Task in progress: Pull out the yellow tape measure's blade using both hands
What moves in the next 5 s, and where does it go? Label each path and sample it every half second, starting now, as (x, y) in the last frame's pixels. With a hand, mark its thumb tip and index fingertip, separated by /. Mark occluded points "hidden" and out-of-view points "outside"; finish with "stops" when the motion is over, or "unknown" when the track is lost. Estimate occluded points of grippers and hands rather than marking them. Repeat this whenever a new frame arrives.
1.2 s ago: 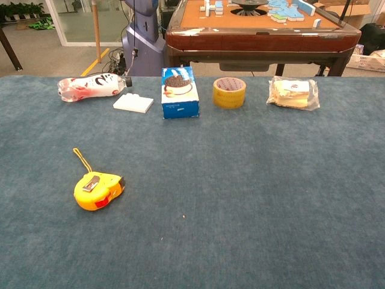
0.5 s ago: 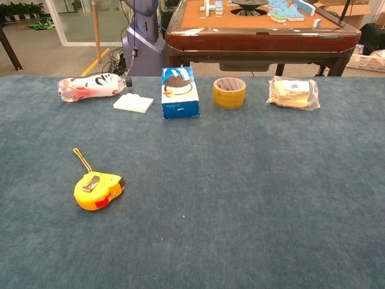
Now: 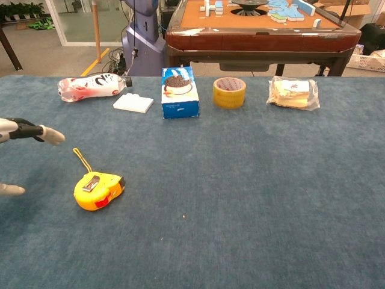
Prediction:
yellow tape measure: (98, 190) (98, 190) (98, 190) (98, 190) (99, 191) (99, 180) (106, 143) (130, 108) (154, 93) (163, 89) (166, 85)
left robot hand: (25, 191)/(64, 140) (52, 199)/(87, 154) (71, 206)/(102, 165) (79, 209)/(107, 171) (83, 210)/(107, 176) (87, 199)/(106, 165) (93, 164)/(111, 128) (118, 132)/(134, 90) (142, 117)/(157, 74) (152, 114)/(166, 69) (155, 110)/(168, 66)
right robot hand: outside outside outside outside outside outside outside (325, 92)/(305, 53) (240, 90)/(226, 59) (206, 88)/(196, 60) (192, 92)/(185, 61)

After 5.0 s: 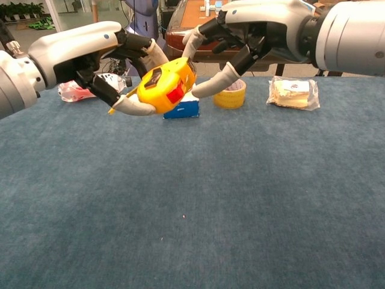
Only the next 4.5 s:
yellow tape measure: (166, 85) (162, 87) (158, 87) (157, 86) (155, 87) (147, 92) (117, 105) (83, 114) (78, 116) (85, 118)
left robot hand: (155, 110)/(168, 66) (150, 111)/(165, 69) (146, 110)/(161, 69) (146, 110)/(159, 68) (144, 111)/(157, 70) (135, 115)/(149, 76) (105, 126)/(119, 89) (72, 133)/(85, 100) (64, 135)/(80, 102) (69, 138)/(88, 104)
right robot hand: (192, 92)/(185, 61) (196, 93)/(188, 69) (201, 91)/(198, 72) (199, 83)/(206, 68) (201, 74)/(208, 64) (212, 66)/(210, 60) (243, 46)/(239, 40) (285, 10)/(282, 2) outside outside

